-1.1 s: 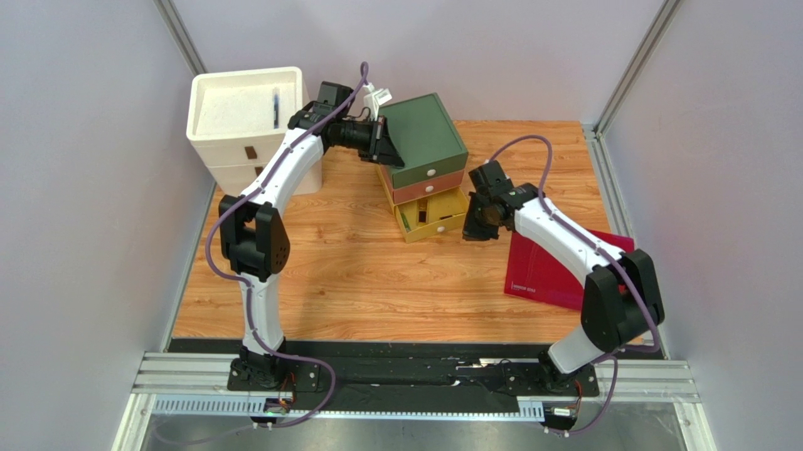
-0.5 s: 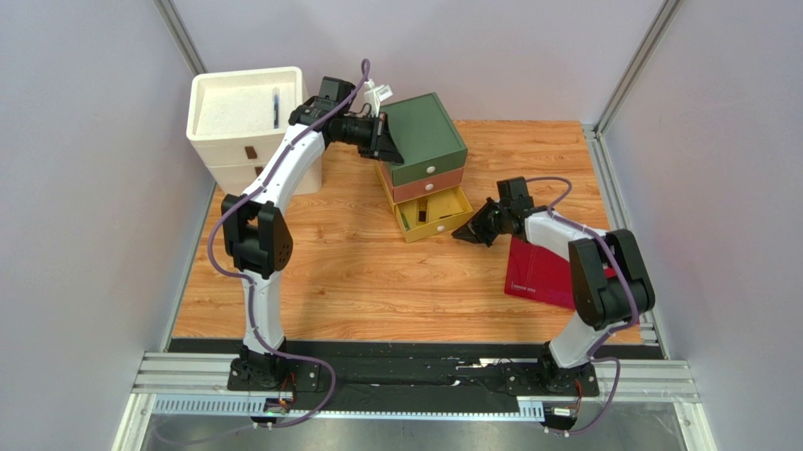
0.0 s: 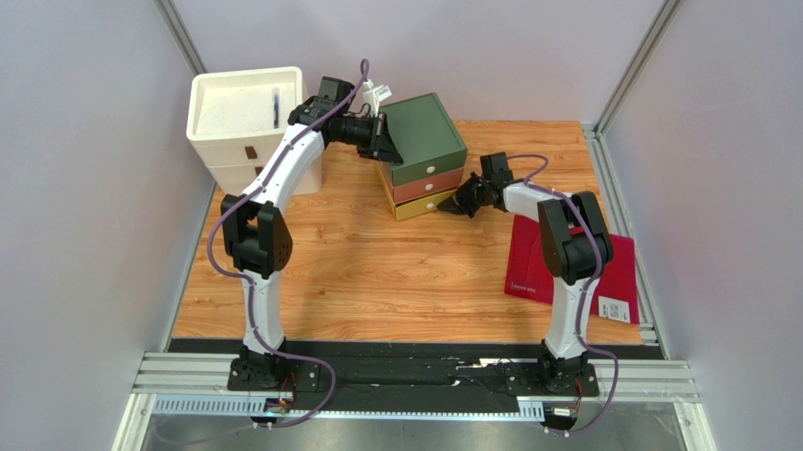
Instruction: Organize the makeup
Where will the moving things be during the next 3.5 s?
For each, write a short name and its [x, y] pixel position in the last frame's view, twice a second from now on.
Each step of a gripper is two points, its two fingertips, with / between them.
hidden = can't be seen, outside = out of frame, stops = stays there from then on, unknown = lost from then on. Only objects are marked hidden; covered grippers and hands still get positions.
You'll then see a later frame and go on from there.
robot's left gripper: [401, 162]/[401, 162] [401, 161]/[401, 161] [393, 154]/[393, 154] [376, 161]/[376, 161] [382, 176]/[382, 176] [387, 181]/[387, 181] [372, 184]/[384, 183] [349, 180]/[376, 179]
robot's right gripper: [440, 206]/[440, 206] [440, 208]/[440, 208] [477, 199]/[477, 199] [477, 161]/[477, 161] [448, 169]/[448, 169] [457, 194]/[457, 194] [473, 192]/[473, 192] [485, 180]/[516, 190]

